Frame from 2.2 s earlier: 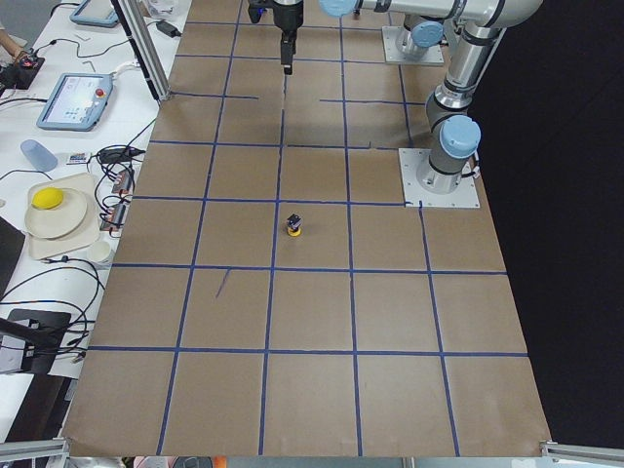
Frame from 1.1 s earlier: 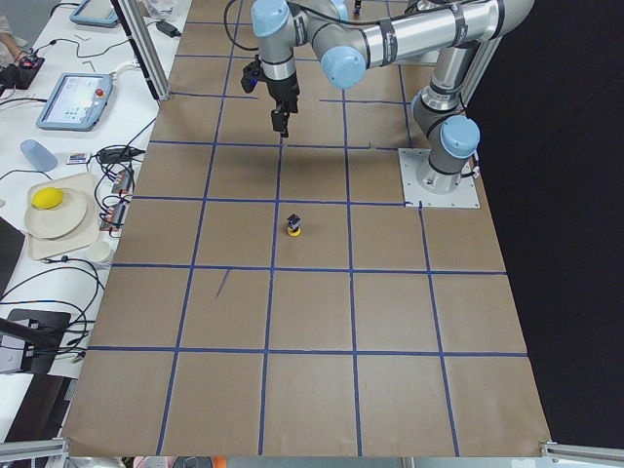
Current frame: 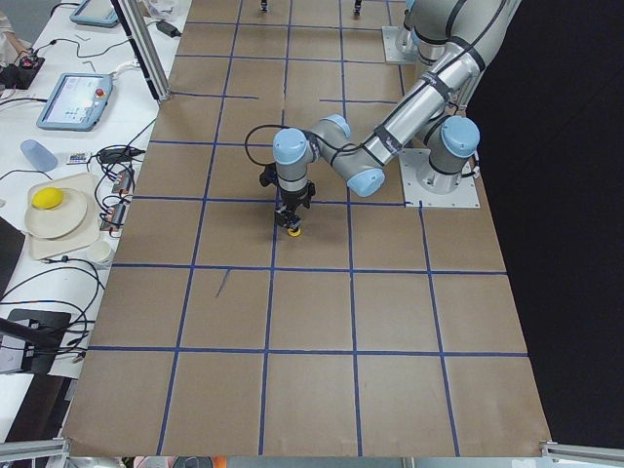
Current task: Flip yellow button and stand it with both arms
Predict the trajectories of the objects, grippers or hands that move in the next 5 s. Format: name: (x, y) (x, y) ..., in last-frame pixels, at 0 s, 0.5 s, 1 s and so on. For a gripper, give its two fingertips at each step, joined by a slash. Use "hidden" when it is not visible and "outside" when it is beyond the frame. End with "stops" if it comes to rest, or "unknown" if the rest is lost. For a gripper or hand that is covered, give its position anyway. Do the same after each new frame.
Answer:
yellow button with black body: (293, 225) (293, 225) (293, 225) (293, 226) (295, 201) (297, 161) (302, 100) (310, 29) hidden hidden hidden
robot's left gripper: (288, 227)/(306, 209) (292, 230)/(308, 211) (284, 234)/(301, 216) (287, 233)/(299, 220) (290, 224)/(298, 216) (295, 164)/(302, 155) (303, 95)/(306, 83) (309, 33)/(310, 19) outside outside outside

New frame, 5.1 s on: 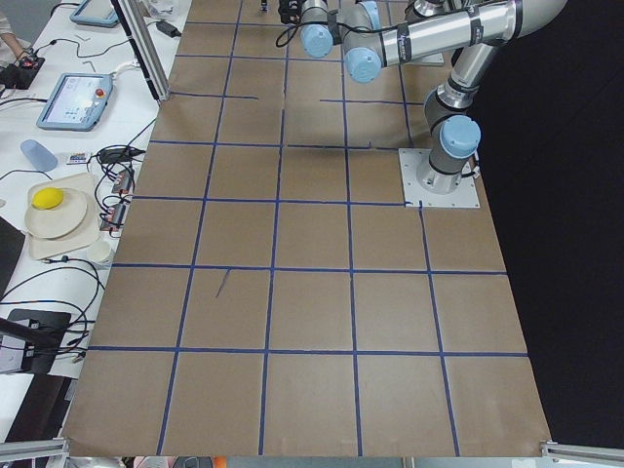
robot's left gripper: outside outside outside outside outside outside (301, 14)/outside (285, 55)/(283, 23) (285, 84)/(289, 62) (287, 76)/(292, 58) (285, 74)/(289, 55)

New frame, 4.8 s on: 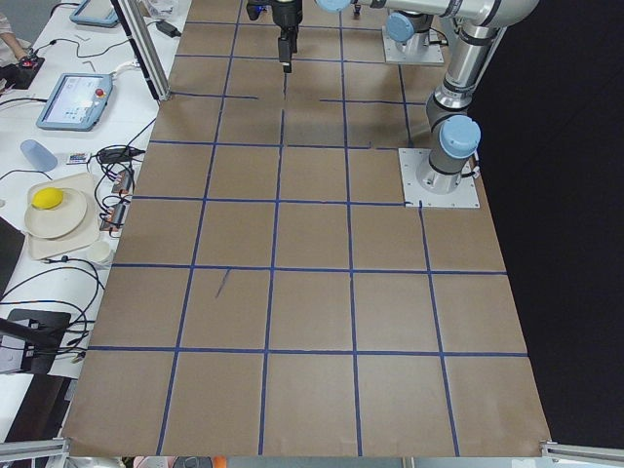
robot's left gripper: (288, 74)/(293, 56) (282, 77)/(284, 58) (284, 82)/(285, 62) stops
robot's right gripper: outside outside outside (306, 2)/outside (308, 2)/outside (312, 1)/outside outside outside outside outside outside

